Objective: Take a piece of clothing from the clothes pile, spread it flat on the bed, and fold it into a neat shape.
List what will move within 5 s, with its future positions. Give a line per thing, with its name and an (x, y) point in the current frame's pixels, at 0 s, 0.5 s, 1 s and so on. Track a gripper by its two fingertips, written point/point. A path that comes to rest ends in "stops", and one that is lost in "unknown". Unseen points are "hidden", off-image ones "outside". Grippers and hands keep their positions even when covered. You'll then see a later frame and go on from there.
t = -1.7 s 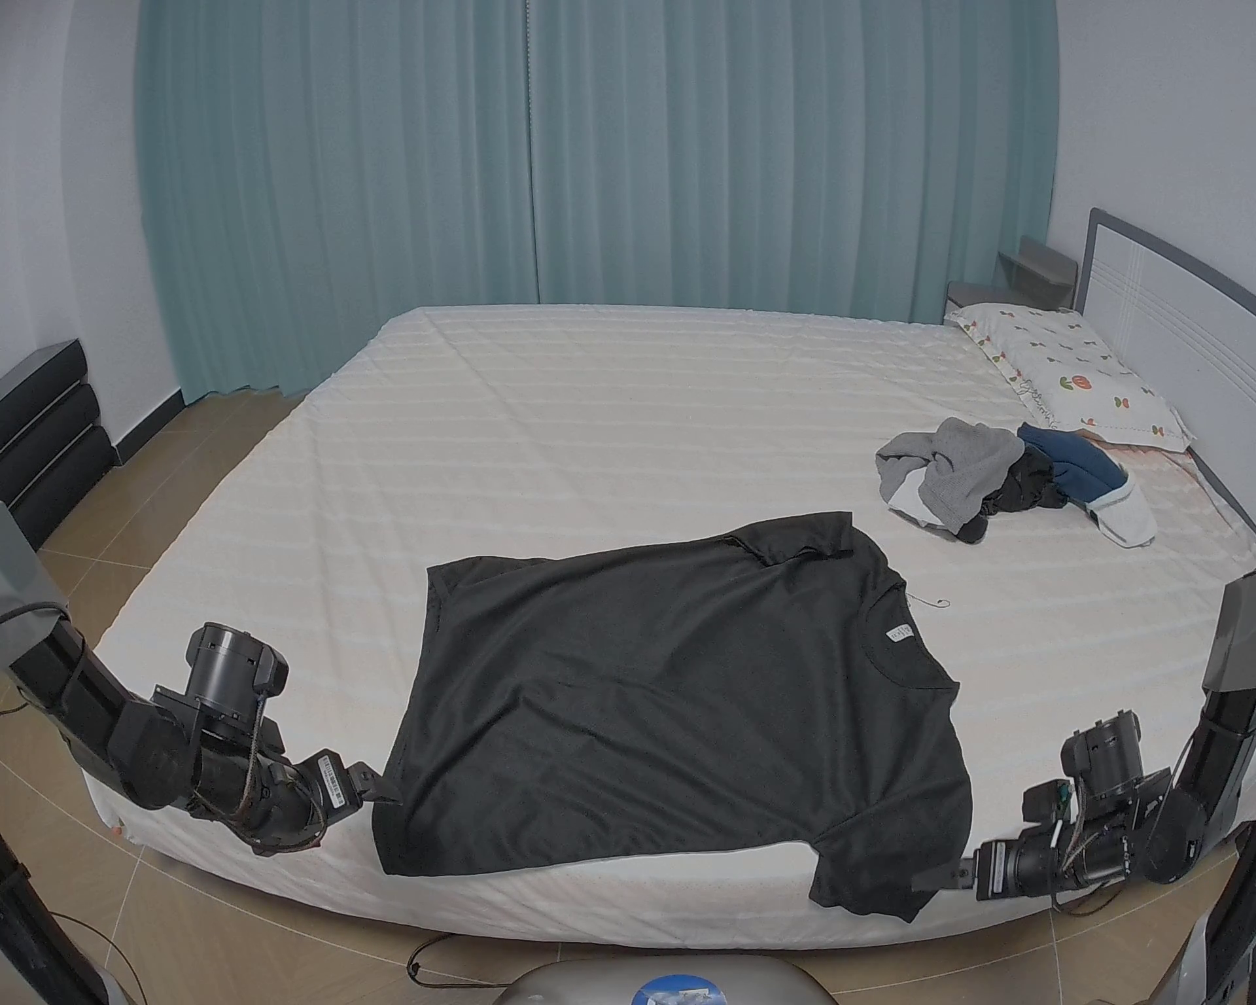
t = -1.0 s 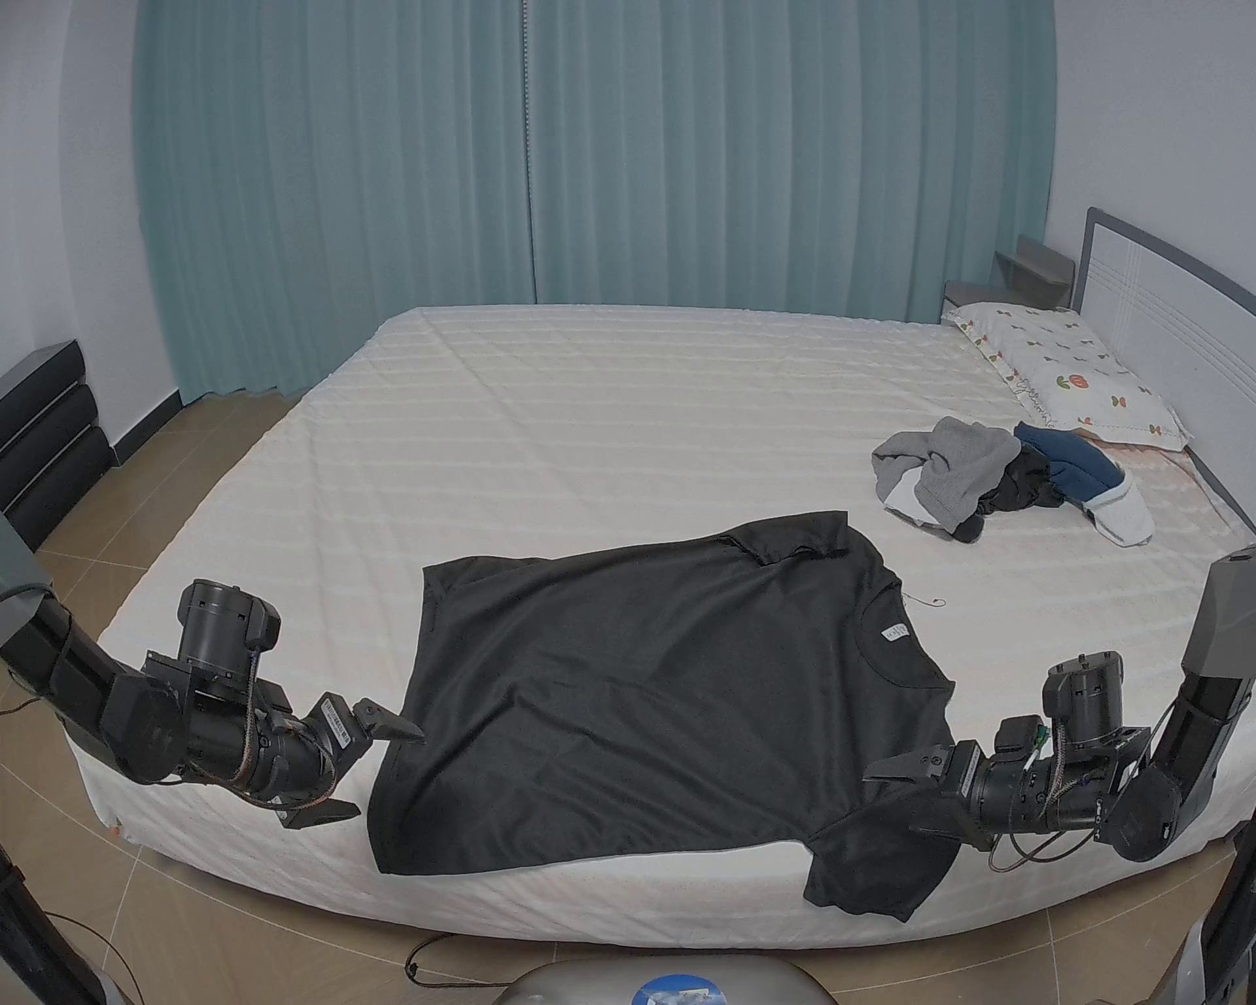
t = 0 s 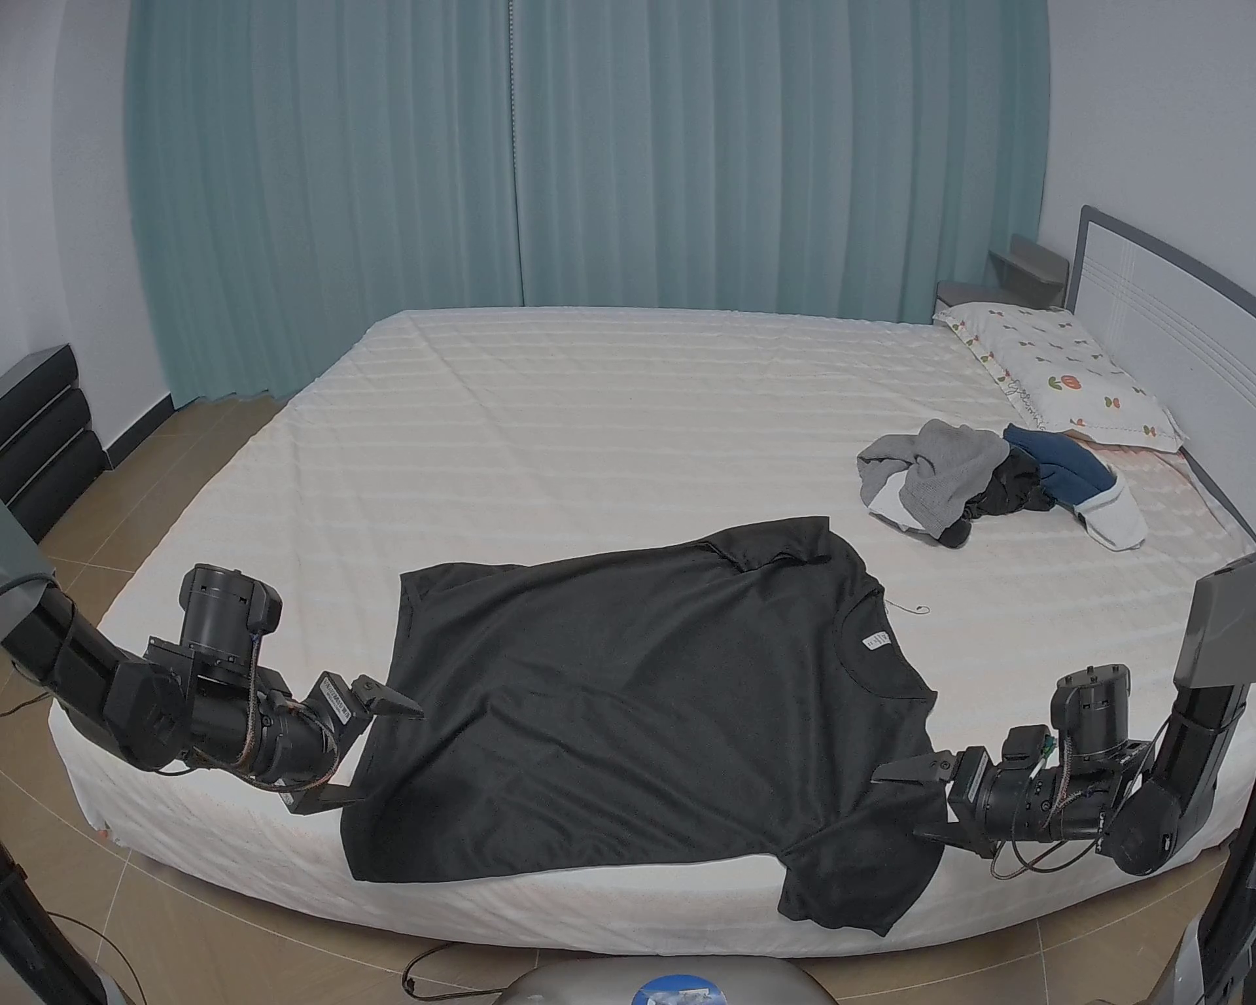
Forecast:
black T-shirt: (665, 720) (688, 725) (707, 735) (711, 764) (712, 777) (712, 777) (712, 777) (712, 775) (704, 766) stops
robot's left gripper: (364, 794)/(420, 716) (364, 793)/(419, 714) (348, 781)/(399, 701) (357, 785)/(407, 705) (378, 695)/(427, 617) (400, 609)/(448, 541) (413, 638)/(460, 576) (444, 614)/(451, 605) (421, 578)/(424, 574) (419, 559)/(421, 556) (398, 588)/(423, 519)

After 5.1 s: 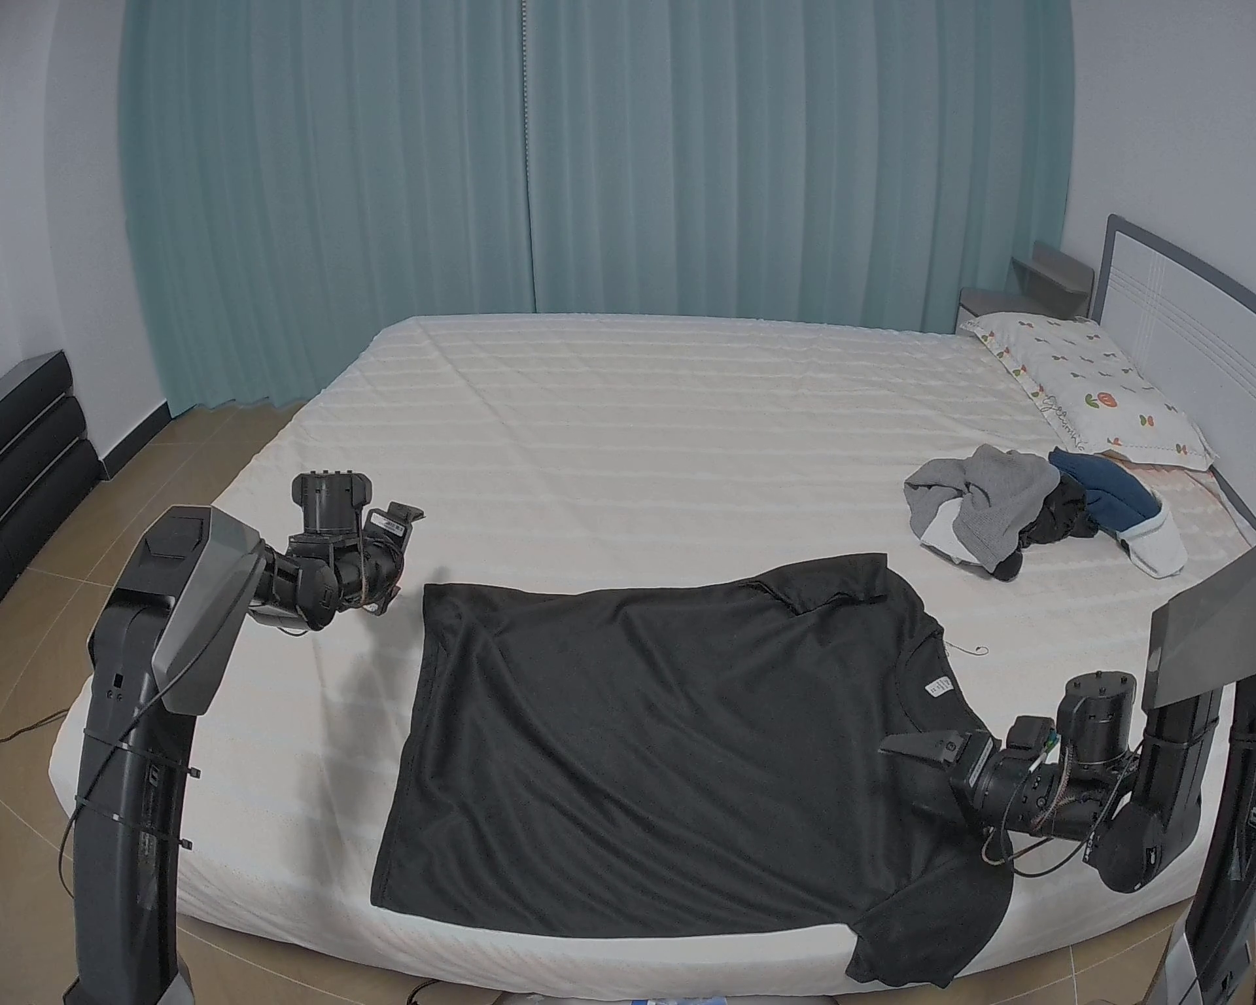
robot's left gripper: (398, 589)/(420, 519) (397, 601)/(419, 527) (397, 605)/(420, 532) (398, 607)/(423, 534) (398, 607)/(423, 535) (398, 608)/(423, 535) (398, 611)/(424, 539) (408, 608)/(443, 542) (415, 614)/(454, 552) (423, 615)/(460, 566) (439, 592)/(442, 589)
robot's right gripper: (887, 725)/(918, 780) (852, 630)/(900, 679) (813, 555)/(872, 601) (798, 565)/(856, 606) (806, 513)/(857, 555) (823, 461)/(873, 499) (832, 510)/(886, 547) (889, 539)/(941, 575) (888, 550)/(940, 584) (878, 551)/(930, 585) (905, 568)/(909, 571)

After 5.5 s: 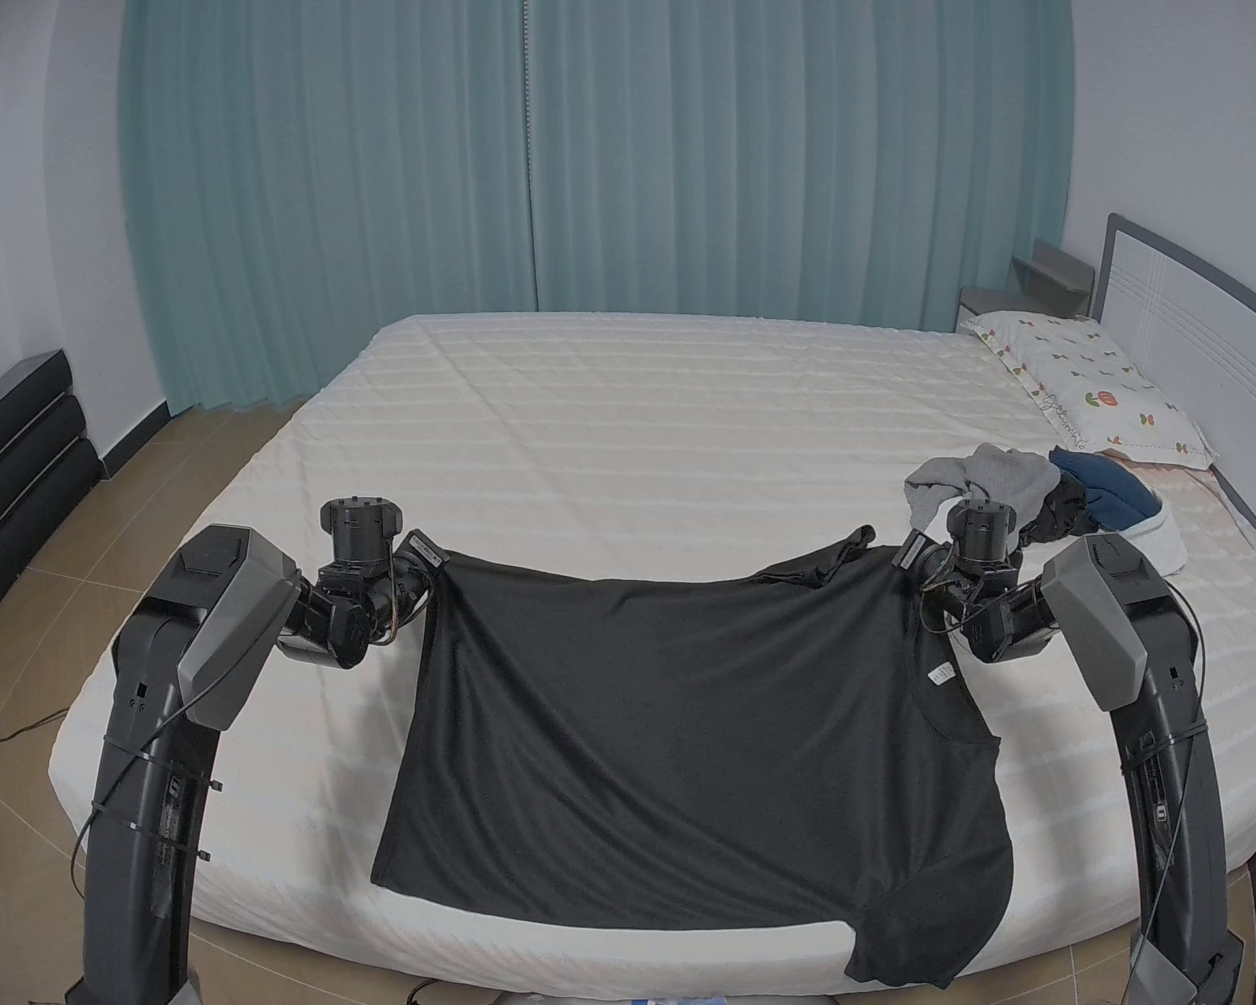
black T-shirt: (704, 752) (705, 747) (706, 743) (706, 742) (706, 742) (706, 742) (705, 718) (695, 709) (682, 704) (670, 700) (667, 699)
robot's left gripper: (429, 565)/(431, 562) (423, 573)/(425, 570) (428, 581)/(430, 578) (408, 615)/(451, 560) (390, 608)/(428, 545) (380, 673)/(422, 605) (404, 797)/(452, 727) (427, 805)/(475, 730) (429, 803)/(480, 732) (370, 810)/(435, 755) (345, 834)/(409, 781)
robot's right gripper: (916, 536)/(919, 538) (924, 516)/(927, 518) (920, 539)/(923, 540) (898, 530)/(951, 563) (918, 555)/(976, 589) (929, 643)/(987, 681) (938, 704)/(986, 744) (937, 723)/(986, 763) (937, 728)/(986, 766) (932, 741)/(983, 778) (930, 749)/(982, 785)

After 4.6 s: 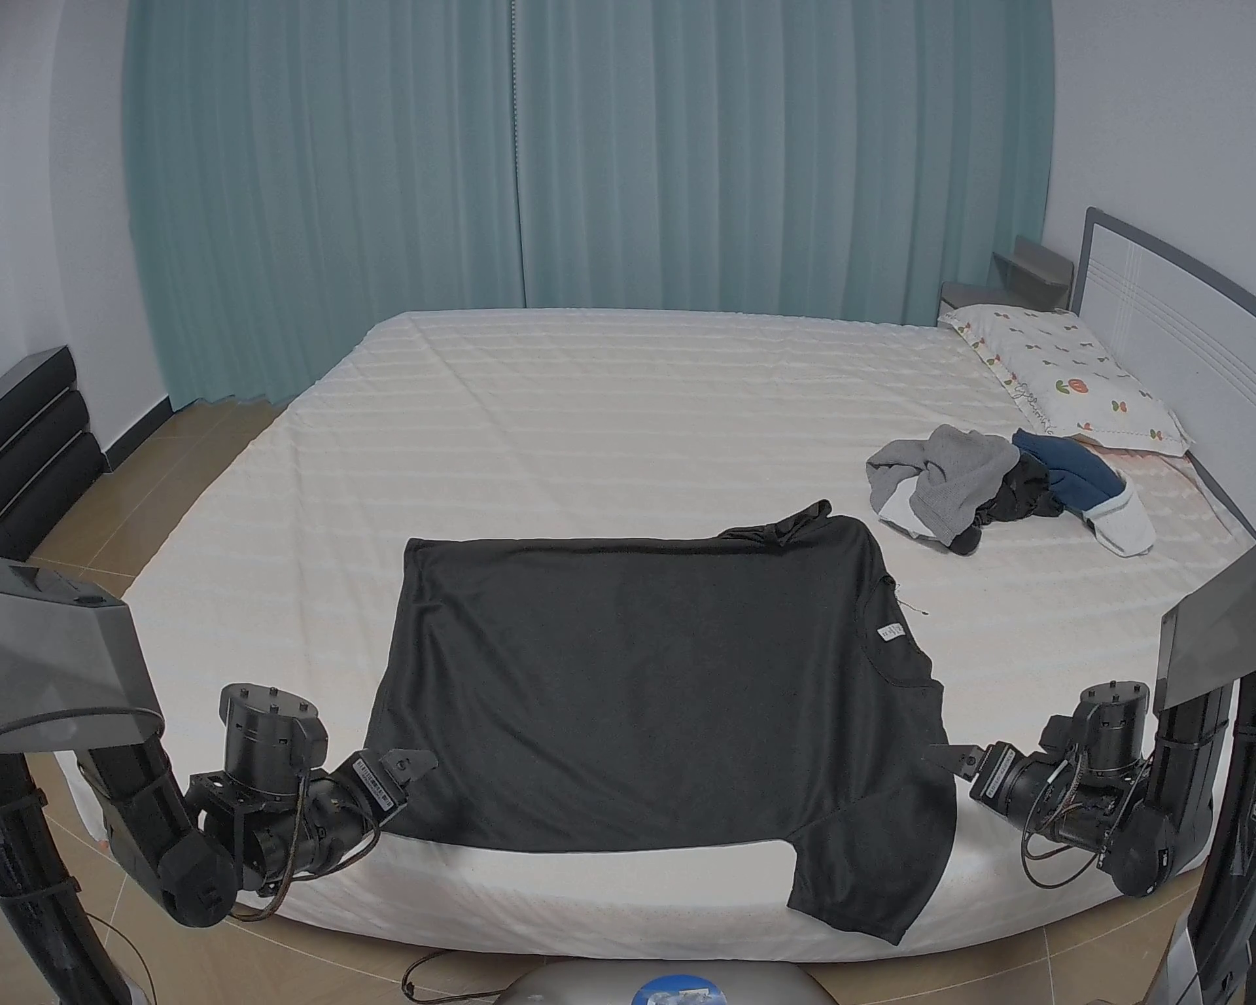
black T-shirt: (667, 699) (667, 699) (667, 699) (666, 700) (663, 701) (663, 701) (663, 701) (666, 702) (667, 715) (667, 735) (667, 757)
robot's left gripper: (362, 820)/(428, 766) (344, 837)/(407, 783) (347, 827)/(406, 772) (365, 824)/(368, 821) (342, 832)/(346, 829) (345, 833)/(348, 830) (346, 833)/(350, 831) (346, 836)/(349, 834) (339, 851)/(343, 849) (324, 875)/(328, 874) (319, 890)/(323, 889)
robot's right gripper: (931, 745)/(982, 781) (929, 750)/(981, 786) (927, 754)/(979, 789) (923, 772)/(978, 803) (911, 804)/(969, 827) (907, 811)/(965, 834) (920, 804)/(939, 814) (959, 812)/(962, 813) (968, 852)/(971, 852) (976, 874)/(979, 874) (989, 899)/(992, 898)

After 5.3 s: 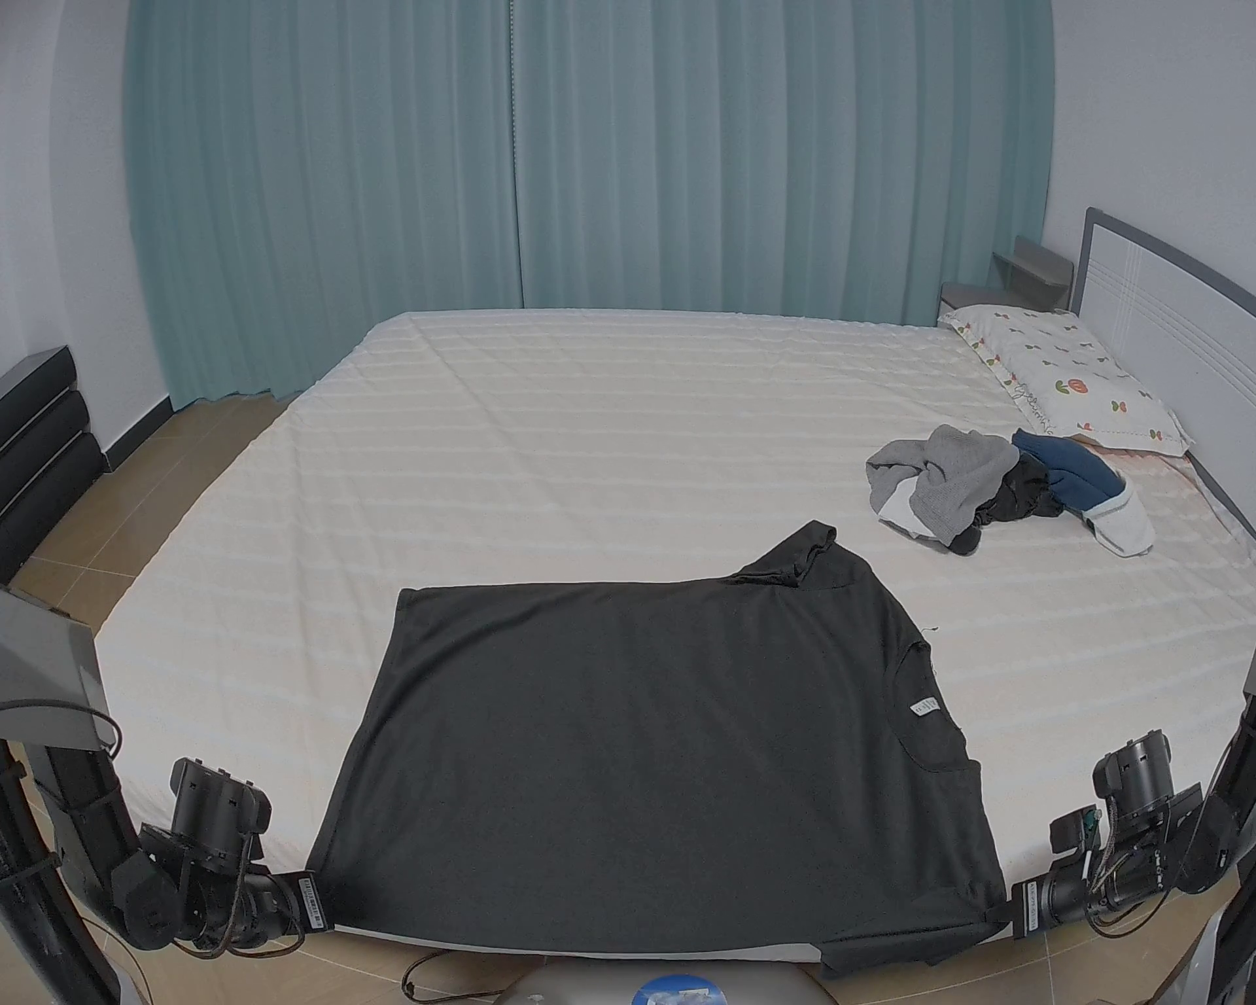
black T-shirt: (667, 769) (668, 775) (671, 746) (671, 726) (671, 723) (669, 718) stops
robot's left gripper: (307, 908)/(312, 908) (299, 916)/(304, 916) (296, 820)/(301, 818) (291, 777)/(295, 774) (301, 759)/(305, 757) (325, 734)/(329, 731) (337, 730)/(341, 728) (348, 733)/(351, 731) (361, 738)/(366, 735) (323, 745)/(384, 692) (335, 755)/(382, 683)
robot's right gripper: (996, 908)/(999, 907) (1010, 908)/(1014, 907) (1014, 802)/(1018, 802) (1025, 752)/(1029, 752) (1018, 743)/(1022, 743) (987, 708)/(990, 709) (964, 698)/(968, 698) (944, 688)/(948, 688) (932, 694)/(937, 694) (913, 664)/(974, 696) (926, 697)/(972, 750)

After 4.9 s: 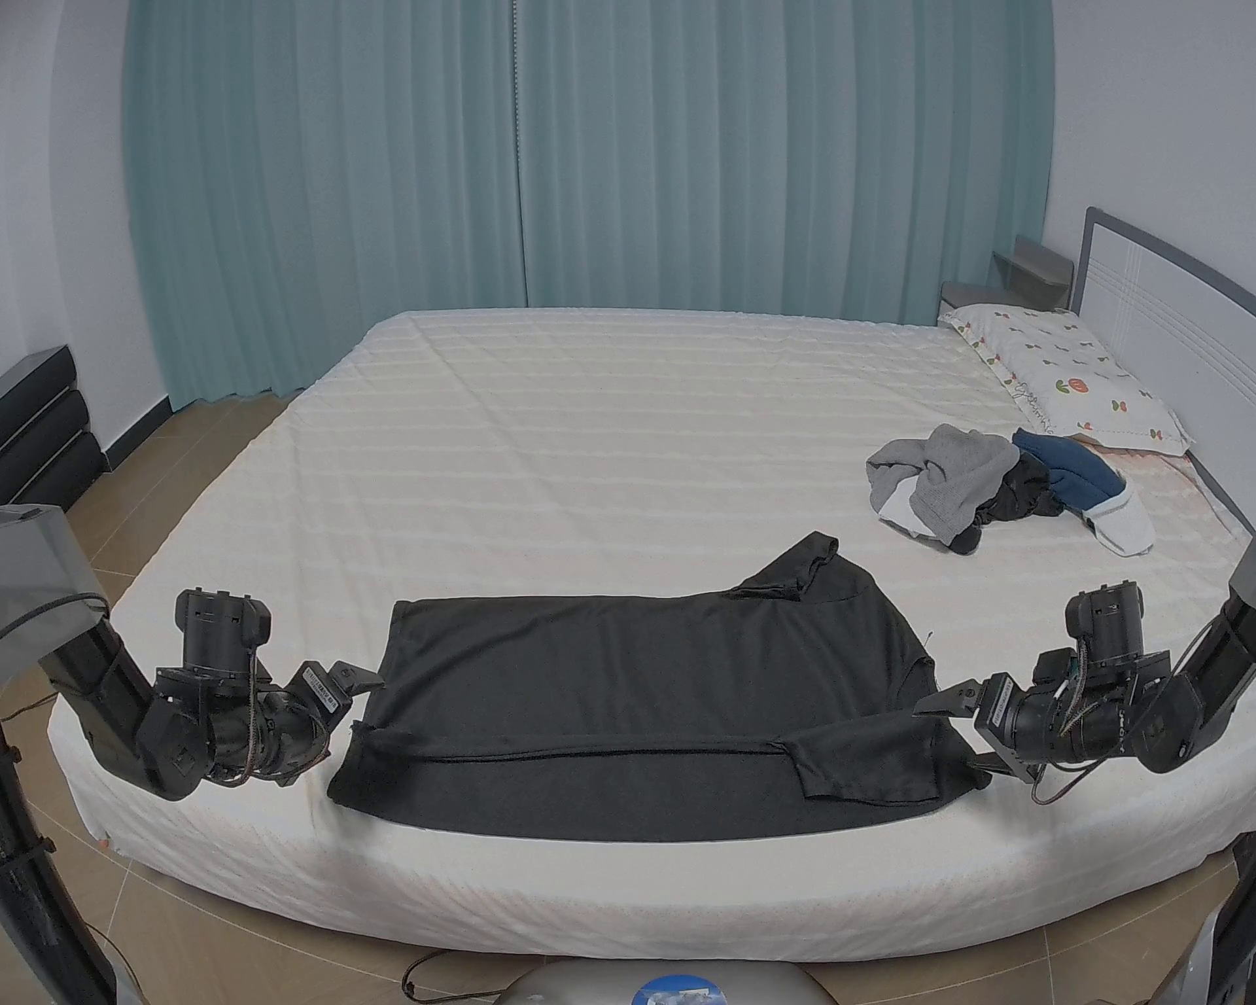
black T-shirt: (663, 714) (654, 718) (645, 721) stops
robot's left gripper: (332, 753)/(382, 686) (337, 754)/(382, 678) (342, 753)/(387, 678) (354, 780)/(403, 709) (352, 739)/(400, 670) (331, 718)/(364, 641) (302, 710)/(332, 632) (328, 719)/(378, 661) (337, 729)/(390, 673) (328, 737)/(380, 681) (327, 740)/(378, 684)
robot's right gripper: (923, 697)/(972, 749) (924, 715)/(966, 770) (922, 717)/(965, 773) (918, 721)/(961, 776) (920, 721)/(963, 775) (916, 717)/(958, 769) (916, 728)/(959, 779) (911, 735)/(954, 784) (909, 737)/(953, 785) (905, 705)/(953, 749) (875, 695)/(932, 728)

